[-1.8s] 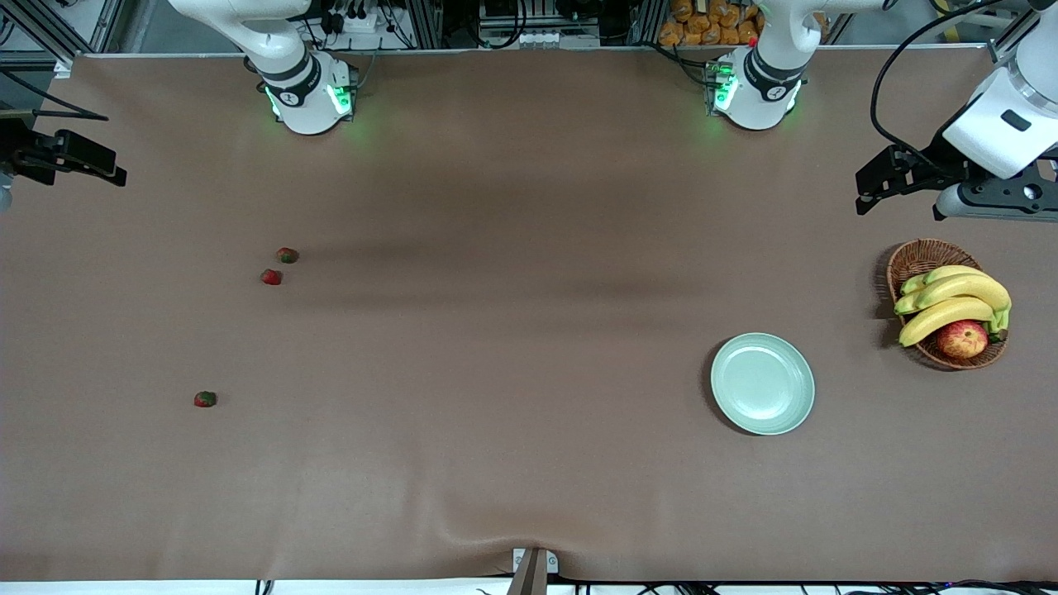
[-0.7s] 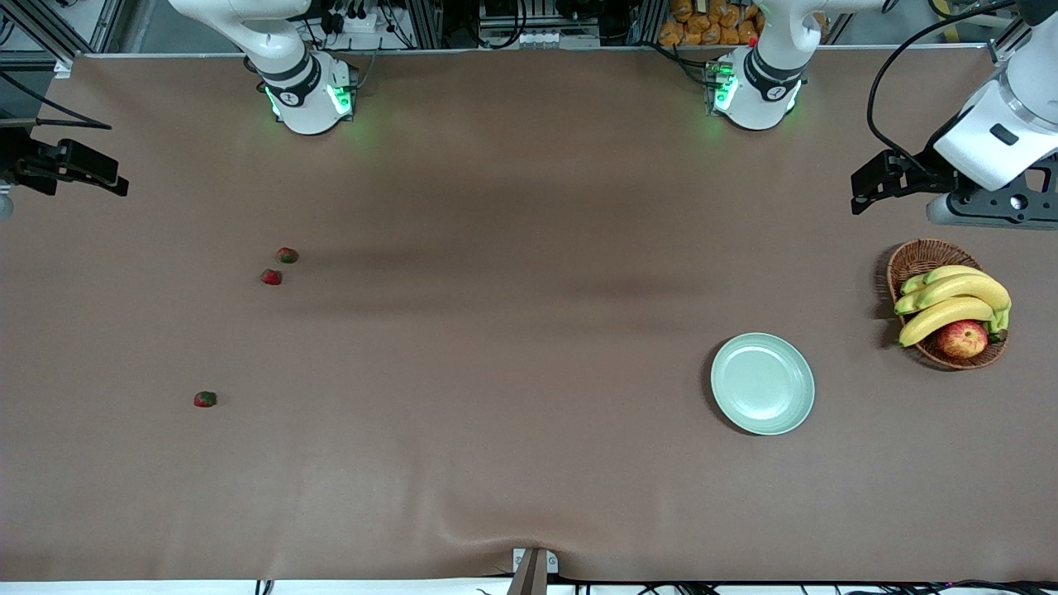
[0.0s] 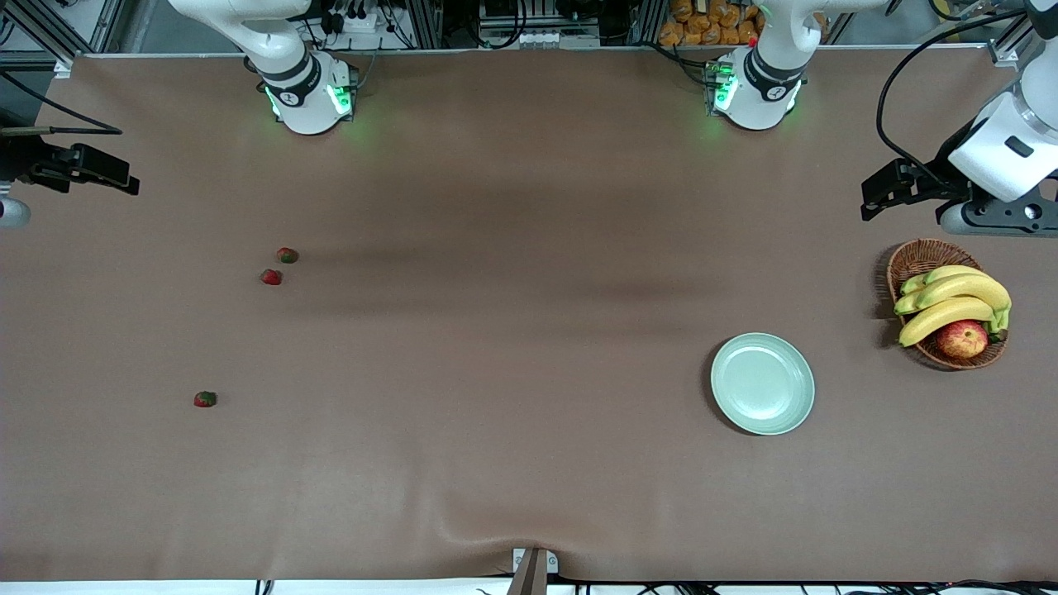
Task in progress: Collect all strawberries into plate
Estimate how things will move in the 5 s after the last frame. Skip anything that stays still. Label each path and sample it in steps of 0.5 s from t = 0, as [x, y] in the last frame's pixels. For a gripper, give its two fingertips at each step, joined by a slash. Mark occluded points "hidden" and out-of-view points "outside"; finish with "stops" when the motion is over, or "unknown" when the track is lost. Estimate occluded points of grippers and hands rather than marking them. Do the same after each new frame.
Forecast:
robot's right gripper: [73, 186]/[136, 188] [77, 184]/[140, 186] [76, 183]/[139, 186] [74, 194]/[137, 196] [88, 276]/[145, 281] [132, 363]/[182, 367] [153, 399]/[201, 399] [161, 403]/[207, 402] [175, 401]/[218, 400] [185, 402]/[222, 401] [190, 404]/[222, 403]

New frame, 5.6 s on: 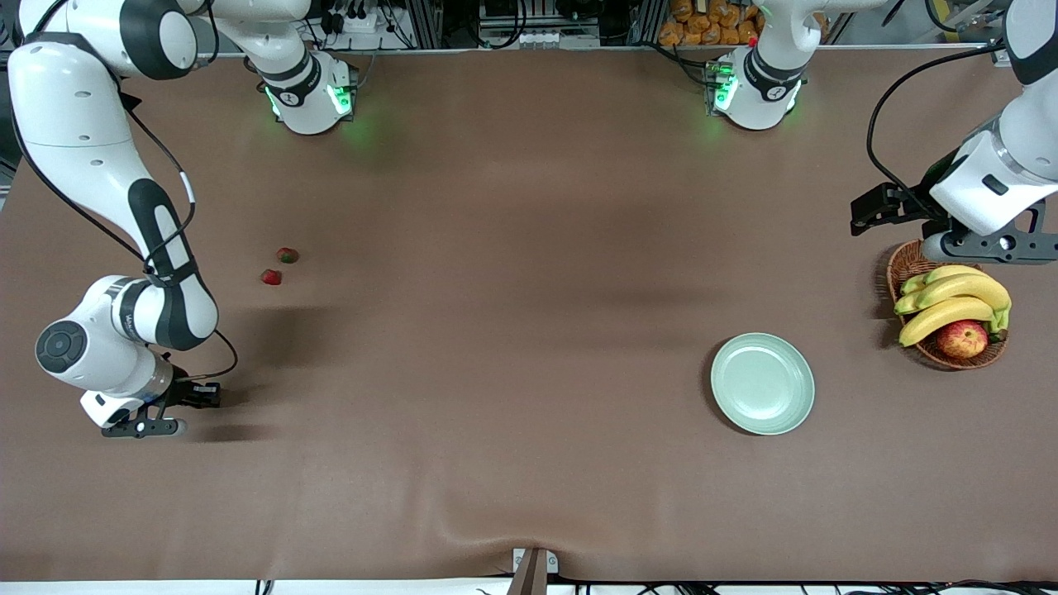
red strawberry: [205, 398] hidden hidden hidden hidden hidden [489, 342] stops
robot's left gripper: [855, 231]/[921, 233] [857, 231]/[922, 233] [857, 232]/[923, 233] [855, 234]/[920, 236] [839, 239]/[903, 242] [759, 263]/[818, 265] [613, 296]/[667, 293] [520, 311]/[568, 309] [479, 328]/[524, 332] [474, 334]/[518, 341] [469, 344]/[512, 351]
robot's right gripper: [198, 404]/[214, 403] [221, 406]/[236, 406] [362, 372]/[377, 373] [477, 348]/[492, 348] [476, 344]/[506, 343] [391, 346]/[434, 351] [296, 319]/[343, 322] [236, 314]/[279, 314] [234, 306]/[275, 305] [246, 288]/[285, 286] [247, 282]/[285, 280]

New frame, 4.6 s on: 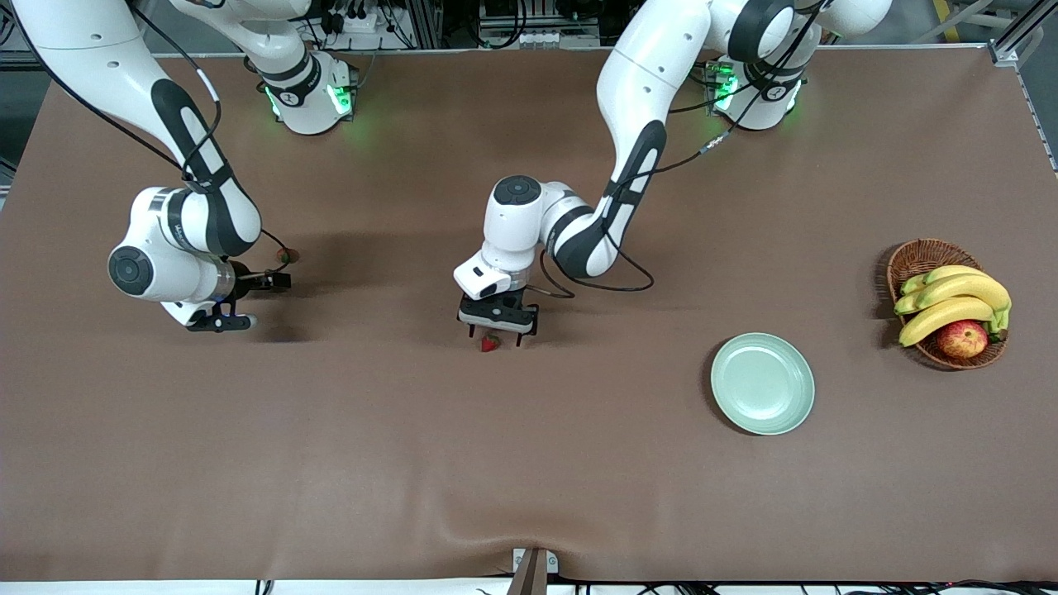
red strawberry: [489, 342] [489, 342] [489, 342] [487, 343] [494, 354] hidden hidden hidden hidden [744, 357] hidden
robot's left gripper: [472, 334]/[515, 342] [468, 345]/[510, 352] [461, 341]/[501, 348] [472, 347]/[491, 349] [475, 355]/[488, 356] [550, 383]/[565, 379] [676, 407]/[688, 397] [754, 411]/[764, 399] [770, 393]/[780, 382] [758, 403]/[786, 376] [678, 381]/[717, 356]
robot's right gripper: [247, 285]/[286, 283] [247, 281]/[284, 279] [250, 282]/[279, 281] [250, 282]/[279, 280] [256, 277]/[281, 276] [264, 277]/[277, 276] [260, 290]/[274, 288] [329, 309]/[345, 309] [434, 300]/[449, 301] [477, 307]/[492, 307] [498, 315]/[517, 315]

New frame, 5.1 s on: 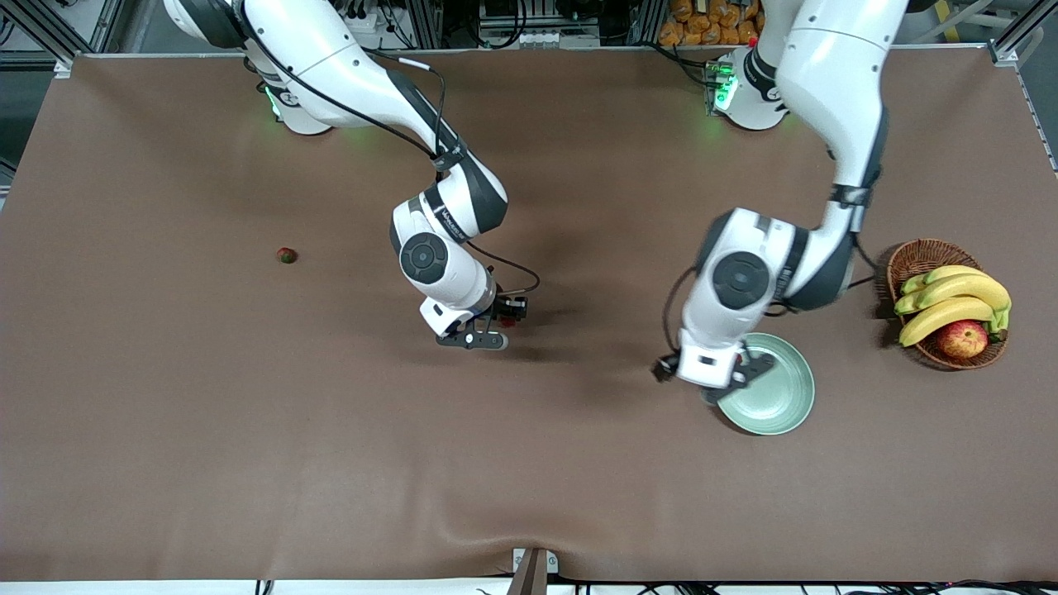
robot's left gripper: [666, 376]/[707, 352] [609, 359]/[650, 338] [559, 354]/[599, 333] [508, 346]/[541, 319] [490, 342]/[522, 318] [491, 340]/[526, 320] [497, 336]/[535, 319] [498, 335]/[537, 321] [507, 333]/[526, 327] [515, 336]/[528, 330] [625, 388]/[637, 377]
robot's right gripper: [497, 316]/[518, 316] [463, 322]/[505, 326] [346, 310]/[389, 313] [261, 283]/[303, 281] [252, 266]/[292, 261] [261, 258]/[300, 254] [265, 252]/[302, 248] [269, 254]/[303, 250] [276, 253]/[299, 251] [281, 256]/[294, 254] [272, 279]/[286, 277]

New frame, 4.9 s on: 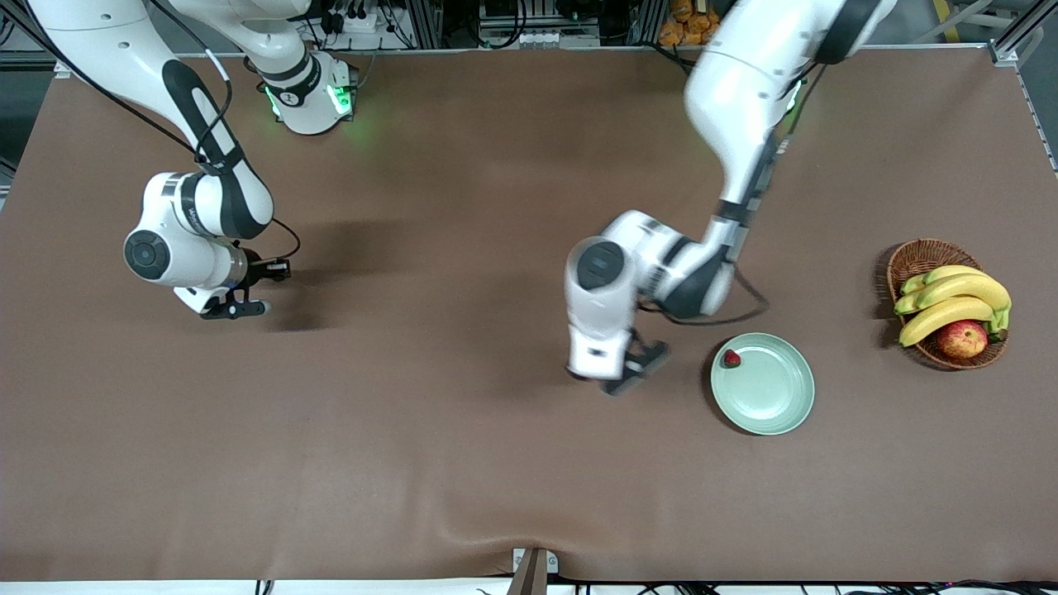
robot's left gripper: [597, 376]/[609, 367] [715, 411]/[723, 398] [746, 406]/[754, 393] [749, 408]/[763, 384] [725, 412]/[750, 374] [642, 387]/[674, 355] [546, 346]/[582, 320] [481, 338]/[517, 317] [455, 343]/[495, 331] [442, 351]/[483, 344] [439, 354]/[481, 349]
robot's right gripper: [272, 274]/[286, 273] [303, 304]/[318, 301] [405, 301]/[419, 298] [480, 308]/[495, 307] [459, 322]/[500, 319] [339, 309]/[389, 308] [134, 258]/[198, 262] [13, 216]/[83, 215] [15, 175]/[84, 174] [4, 151]/[72, 153] [7, 154]/[76, 154]

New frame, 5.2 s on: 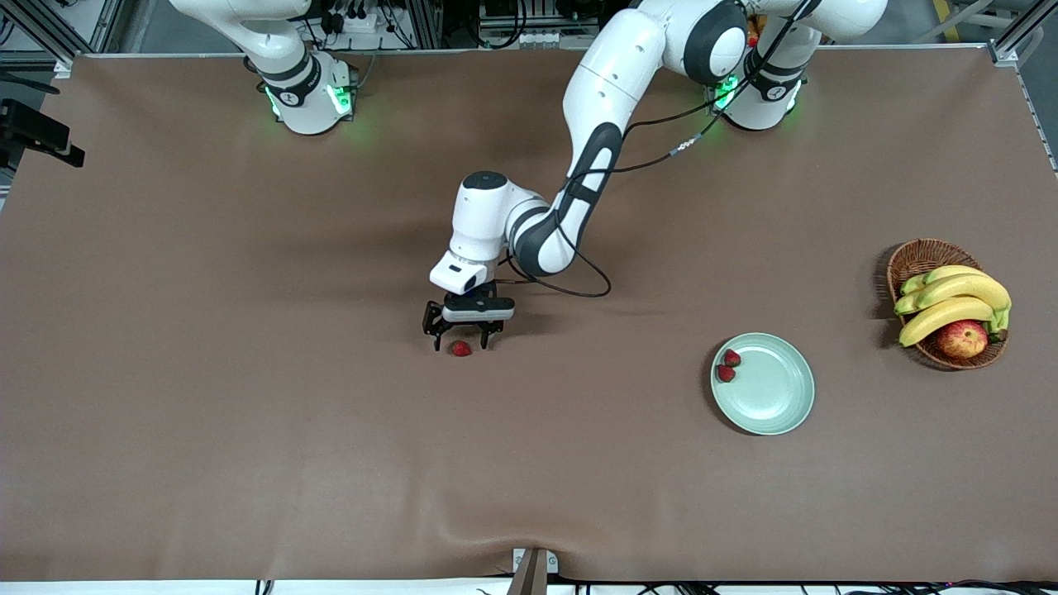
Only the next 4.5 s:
red strawberry: [731, 359] [731, 359] [731, 359] [731, 359] [731, 359] [731, 359] [731, 359] hidden hidden [708, 366]
red strawberry: [724, 374] [724, 374] [724, 374] [724, 374] [724, 374] [724, 374] [724, 374] hidden hidden [710, 390]
dark red strawberry: [461, 349] [461, 349] [461, 349] [464, 349] [464, 350] [495, 363] [568, 392] hidden hidden hidden
robot's left gripper: [437, 348]/[479, 346] [440, 345]/[483, 345] [448, 352]/[491, 352] [447, 350]/[487, 350] [456, 354]/[475, 354] [455, 358]/[474, 355] [558, 399]/[573, 387] [680, 434]/[690, 417] [742, 433]/[749, 415] [770, 424]/[776, 406]
robot's right gripper: [12, 161]/[82, 160] [30, 170]/[99, 168] [53, 184]/[120, 181] stops

